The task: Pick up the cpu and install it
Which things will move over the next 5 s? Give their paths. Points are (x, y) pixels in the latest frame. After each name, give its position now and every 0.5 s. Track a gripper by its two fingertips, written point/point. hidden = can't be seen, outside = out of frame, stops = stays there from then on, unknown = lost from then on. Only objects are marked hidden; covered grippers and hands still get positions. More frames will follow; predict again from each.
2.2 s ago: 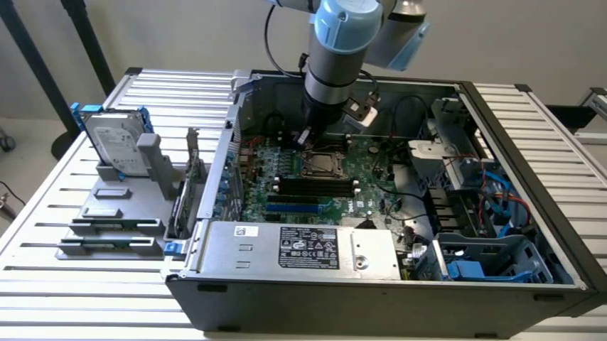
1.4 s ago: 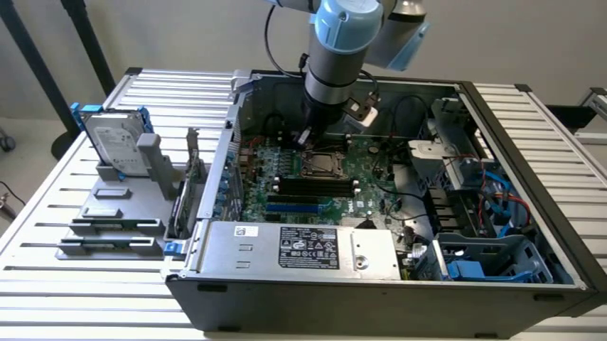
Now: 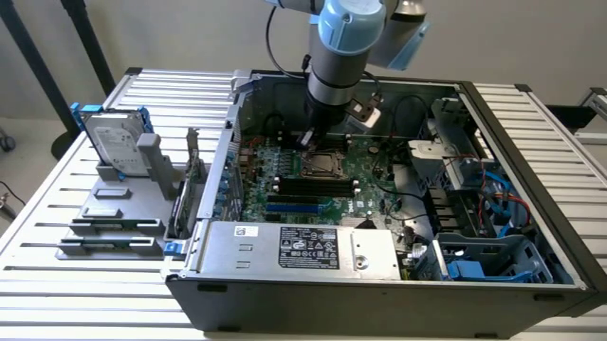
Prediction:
gripper: (314, 147)/(315, 147) (316, 148)/(316, 148) (317, 148)/(317, 148) (318, 148)/(318, 148) (320, 148)/(320, 148) (321, 148)/(322, 148) (323, 149)/(323, 148) (325, 149)/(325, 149) stops

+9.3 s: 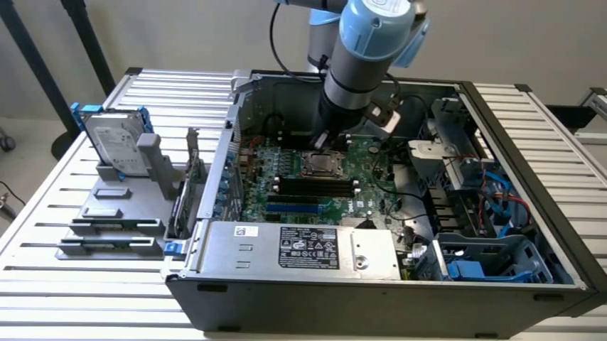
gripper: (326, 147)/(326, 147) (323, 149)/(323, 149) (319, 151)/(319, 151) (316, 153)/(316, 153) (313, 155)/(313, 154) (312, 156)/(313, 156) (311, 158)/(311, 157) (309, 158)/(309, 158) (308, 160)/(308, 159) (305, 162)/(306, 162) (304, 164)/(304, 164)

